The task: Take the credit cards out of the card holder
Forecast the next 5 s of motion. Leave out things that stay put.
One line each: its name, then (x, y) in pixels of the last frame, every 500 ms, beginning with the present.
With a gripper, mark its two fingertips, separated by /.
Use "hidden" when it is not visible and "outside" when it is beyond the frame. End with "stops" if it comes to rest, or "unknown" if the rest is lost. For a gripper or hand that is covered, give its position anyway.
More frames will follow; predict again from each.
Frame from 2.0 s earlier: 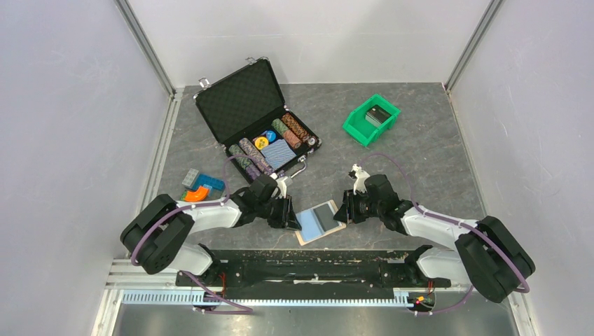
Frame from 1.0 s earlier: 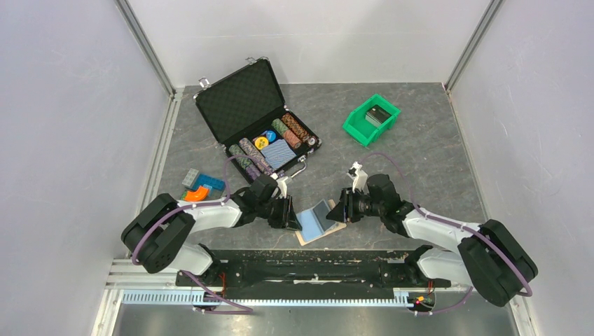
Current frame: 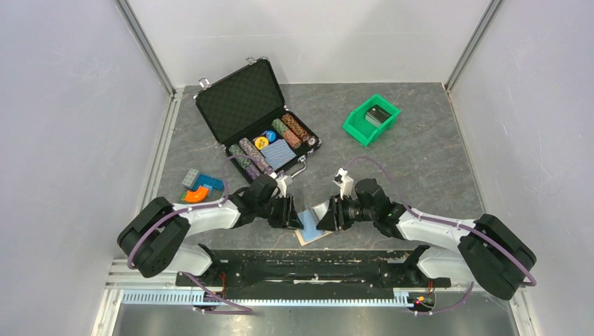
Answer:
black credit card: (315, 218) (312, 222) (313, 222) (313, 222) (313, 223) (313, 222) (323, 215) (337, 205) (333, 206) (325, 211) (323, 215)
robot's left gripper: (297, 227)/(303, 227) (295, 219)/(300, 219) (301, 220)/(303, 220) (302, 225)/(303, 224) (302, 225)/(303, 225) (302, 226)/(303, 226) (302, 226)/(304, 226) (299, 227)/(303, 227) (303, 207)/(313, 207) (305, 204)/(316, 207) (313, 206)/(318, 208)
robot's right gripper: (317, 226)/(321, 225) (318, 220)/(323, 219) (321, 220)/(325, 219) (317, 221)/(321, 220) (319, 223)/(323, 222) (319, 224)/(319, 224) (324, 218)/(324, 218) (344, 205)/(344, 205) (341, 195)/(341, 195) (333, 210)/(333, 210) (330, 213)/(330, 213)

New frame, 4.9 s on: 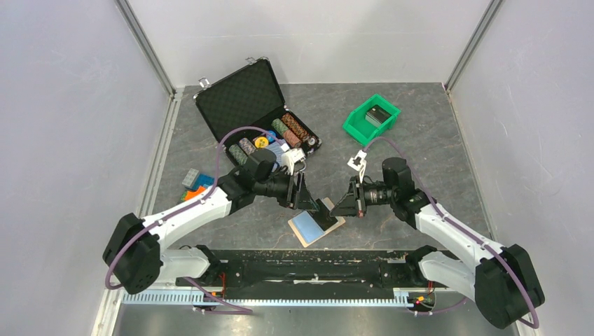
black credit card: (323, 214) (325, 218) (325, 203) (324, 198) (324, 193) (323, 189) (322, 188) (323, 188) (342, 163) (367, 129) (379, 116)
robot's left gripper: (310, 205)/(318, 208) (319, 207)/(319, 207) (318, 196)/(318, 196) (318, 184)/(318, 184) (317, 184)/(317, 184) (314, 181)/(314, 181) (314, 182)/(314, 182) (310, 186)/(316, 183) (296, 194)/(312, 191) (274, 187)/(295, 191) (259, 186)/(282, 192)
robot's right gripper: (330, 213)/(330, 213) (330, 209)/(331, 207) (335, 200)/(340, 198) (338, 196)/(339, 195) (334, 200)/(334, 200) (335, 199)/(335, 199) (334, 198)/(334, 198) (335, 197)/(335, 197) (340, 183)/(340, 183) (365, 143)/(365, 143) (390, 123)/(390, 123)

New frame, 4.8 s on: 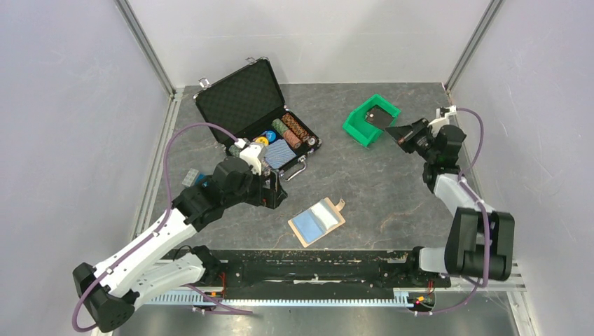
robot's left gripper: (263, 187)/(286, 194) (257, 185)/(281, 191) (258, 185)/(281, 191) (257, 185)/(281, 191) (257, 185)/(281, 191) (257, 184)/(281, 191) (257, 184)/(281, 191) (257, 184)/(281, 191) (256, 184)/(280, 190) (257, 173)/(280, 179) (255, 177)/(277, 182)
robot's right gripper: (387, 129)/(387, 129) (392, 118)/(392, 118) (386, 118)/(386, 118) (385, 117)/(385, 117) (385, 116)/(385, 116) (385, 113)/(385, 113) (387, 109)/(389, 113) (394, 97)/(397, 103) (379, 96)/(399, 106) (373, 149)/(397, 148) (368, 171)/(390, 167)

